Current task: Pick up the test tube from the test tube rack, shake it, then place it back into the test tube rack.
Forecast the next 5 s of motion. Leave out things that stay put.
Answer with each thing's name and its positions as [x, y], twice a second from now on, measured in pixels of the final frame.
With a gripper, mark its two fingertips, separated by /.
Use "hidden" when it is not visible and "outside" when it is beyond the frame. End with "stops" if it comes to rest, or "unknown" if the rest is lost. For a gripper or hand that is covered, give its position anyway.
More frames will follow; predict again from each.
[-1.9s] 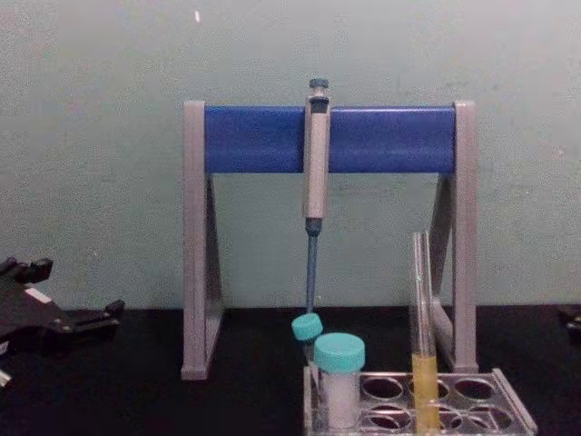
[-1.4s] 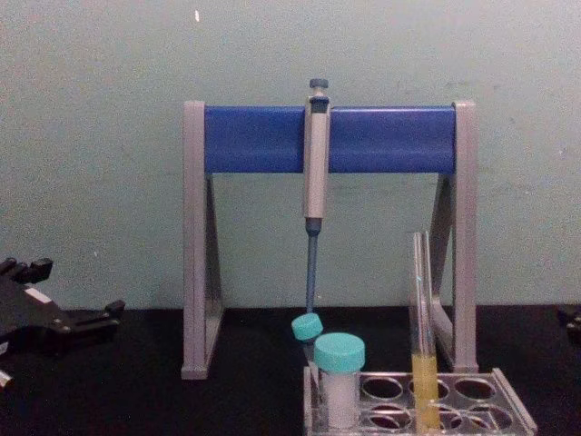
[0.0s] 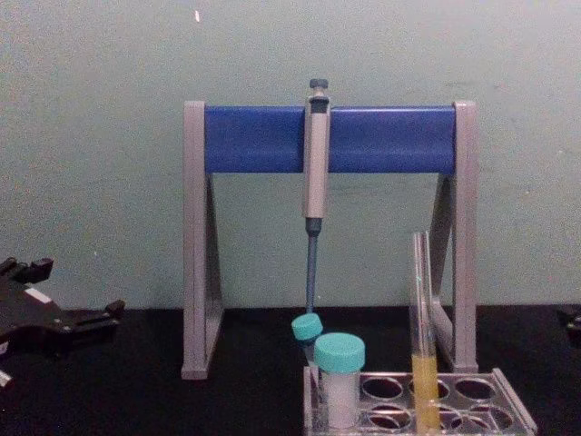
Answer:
glass test tube with yellow liquid: [425, 346] [425, 346] [425, 346] [425, 346] [425, 346] [425, 346] [425, 346] [425, 346] [421, 346] [417, 346] [422, 332]
robot's right gripper: [565, 312]/outside [560, 310]/outside [500, 291]/[562, 258] [440, 310]/[490, 281] [400, 308]/[448, 288] [380, 310]/[426, 292] [368, 308]/[414, 290] [372, 307]/[412, 291] [385, 302]/[403, 295] [391, 301]/[401, 297] [395, 289]/[406, 284]

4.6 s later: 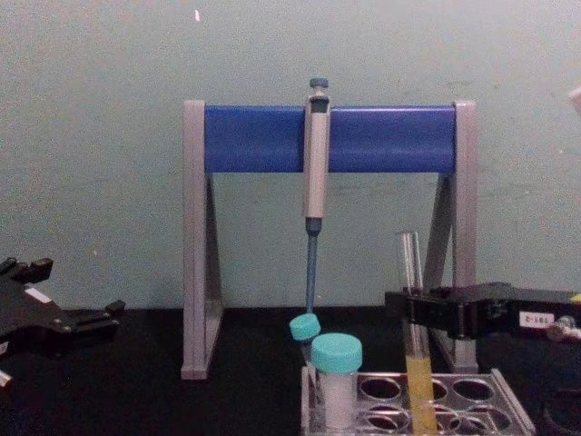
glass test tube with yellow liquid: [417, 346] [423, 329] [435, 250] [419, 193] [433, 201] [479, 233] [439, 223] [412, 215] [434, 219] [456, 245] [425, 247]
robot's right gripper: [391, 301]/[401, 297] [397, 284]/[408, 279] [414, 207]/[425, 202] [402, 147]/[413, 143] [412, 156]/[424, 152] [457, 183]/[469, 178] [392, 185]/[404, 181] [393, 170]/[405, 166] [418, 169]/[431, 165] [458, 192]/[470, 188] [401, 203]/[412, 198]

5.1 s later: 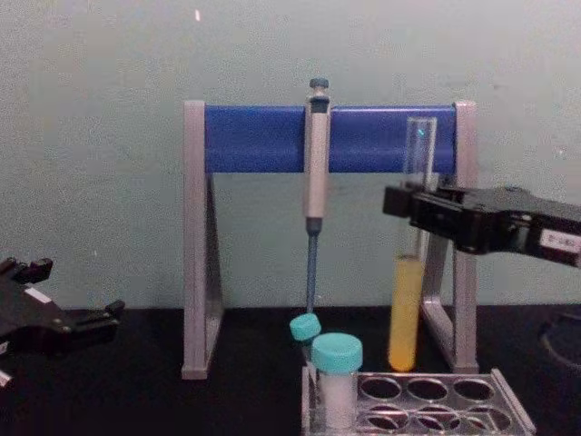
glass test tube with yellow liquid: [411, 244] [412, 226] [439, 223] [429, 222] [419, 221] [409, 220] [423, 219] [438, 219] [438, 220] [438, 230] [439, 253]
robot's right gripper: [392, 197]/[404, 192] [391, 183]/[403, 178] [421, 180]/[434, 176] [449, 189]/[462, 185] [419, 201]/[431, 197] [392, 173]/[405, 170] [419, 174]/[432, 171] [421, 175]/[434, 172] [420, 175]/[433, 172] [419, 181]/[432, 177] [420, 210]/[432, 205]

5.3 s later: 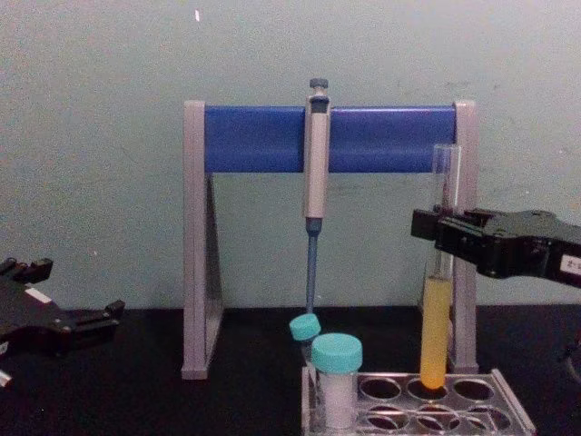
glass test tube with yellow liquid: [439, 267] [435, 281] [433, 303] [432, 326] [429, 344] [424, 345] stops
robot's right gripper: [419, 219]/[431, 214] [414, 232]/[427, 227] [411, 264]/[423, 259] [412, 284]/[424, 279] [410, 301]/[423, 296] [409, 305]/[422, 299] [404, 307]/[424, 298] [391, 312]/[434, 291] [388, 314]/[440, 290] [462, 307]/[517, 281] [545, 347]/outside

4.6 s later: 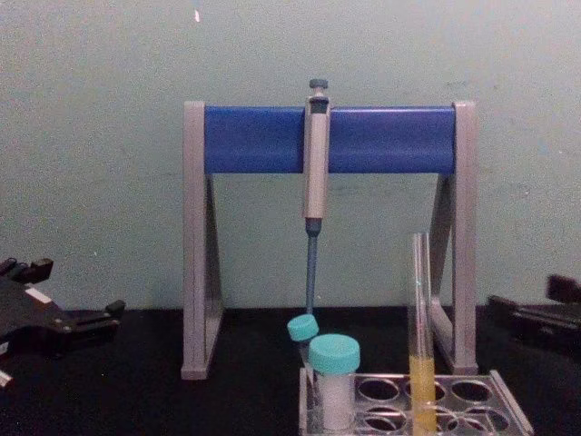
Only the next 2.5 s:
robot's right gripper: [488, 306]/[548, 282] [550, 368]/outside [531, 401]/outside stops

